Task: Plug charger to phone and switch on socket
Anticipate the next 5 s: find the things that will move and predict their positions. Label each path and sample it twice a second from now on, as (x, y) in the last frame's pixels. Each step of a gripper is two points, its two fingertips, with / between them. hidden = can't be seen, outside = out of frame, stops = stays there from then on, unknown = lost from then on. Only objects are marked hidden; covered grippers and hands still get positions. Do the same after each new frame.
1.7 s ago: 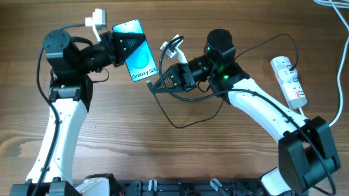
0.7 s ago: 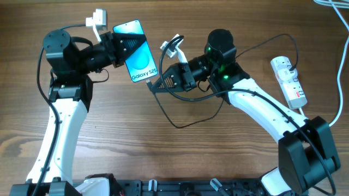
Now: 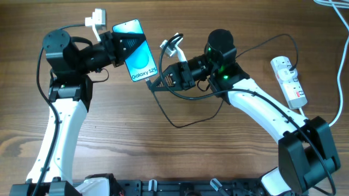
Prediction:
Galaxy S25 phone: (135, 51) (138, 57) (142, 63) (145, 67) (146, 67) (146, 65) (162, 76) (183, 91) (186, 97) stops
black charger cable: (223, 97) (223, 99) (222, 101) (222, 102) (223, 102) (222, 101) (231, 100) (242, 98) (245, 99) stops
robot's left gripper: (145, 38)/(145, 38) (145, 37)/(146, 37) (148, 46)/(148, 46) (158, 57)/(158, 57) (157, 56)/(157, 55) (157, 57)/(158, 55) (139, 52)/(145, 46) (116, 71)/(132, 56) stops
robot's right gripper: (152, 88)/(151, 88) (150, 86)/(150, 86) (149, 92)/(149, 92) (151, 83)/(149, 81) (152, 87)/(151, 85) (148, 76)/(148, 76) (168, 85)/(168, 85) (183, 98)/(184, 98) (187, 104)/(187, 104) stops

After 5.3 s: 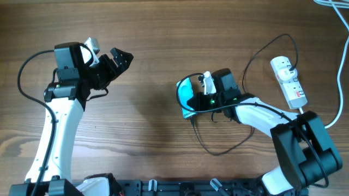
robot's right gripper: (188, 103)/(189, 103) (186, 103)/(192, 103) (184, 103)/(194, 103) (182, 102)/(196, 103) (179, 101)/(197, 103) (180, 99)/(198, 102) (180, 99)/(198, 102) (186, 87)/(209, 93) (267, 68)/(293, 82) (309, 76)/(329, 98) (305, 78)/(326, 97)

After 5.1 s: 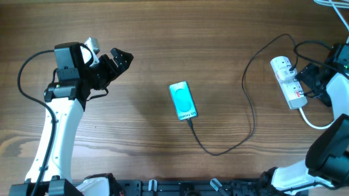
robot's left gripper: (115, 71)/(132, 57) (115, 71)/(132, 57) (115, 71)/(132, 57) (115, 71)/(132, 57) (115, 71)/(132, 57) (115, 71)/(132, 57) (115, 71)/(132, 57) (115, 71)/(132, 57) (115, 71)/(132, 57) (109, 64)/(127, 53) (121, 93)/(138, 84)
robot's right gripper: (304, 79)/(326, 97) (298, 79)/(318, 95) (296, 79)/(316, 95) (292, 83)/(313, 99) (291, 76)/(312, 93) (297, 64)/(317, 81) stops

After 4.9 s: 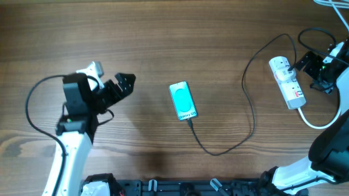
robot's left gripper: (117, 87)/(134, 76) (120, 100)/(141, 99) (121, 109)/(143, 111) (113, 103)/(138, 110) (102, 103)/(129, 105) stops
robot's right gripper: (297, 64)/(318, 80) (297, 64)/(318, 80) (297, 64)/(318, 80) (297, 64)/(317, 80) (297, 64)/(317, 80) (297, 64)/(317, 80) (297, 64)/(317, 80) (305, 56)/(327, 72) (313, 49)/(337, 66) (288, 41)/(314, 53) (234, 45)/(261, 48)

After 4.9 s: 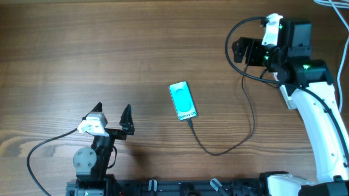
robot's right gripper: (234, 45)/(261, 48) (233, 46)/(260, 49) (233, 66)/(259, 68) (233, 66)/(259, 65) (229, 99)/(254, 92) (233, 108)/(259, 101) (236, 107)/(265, 98) stops

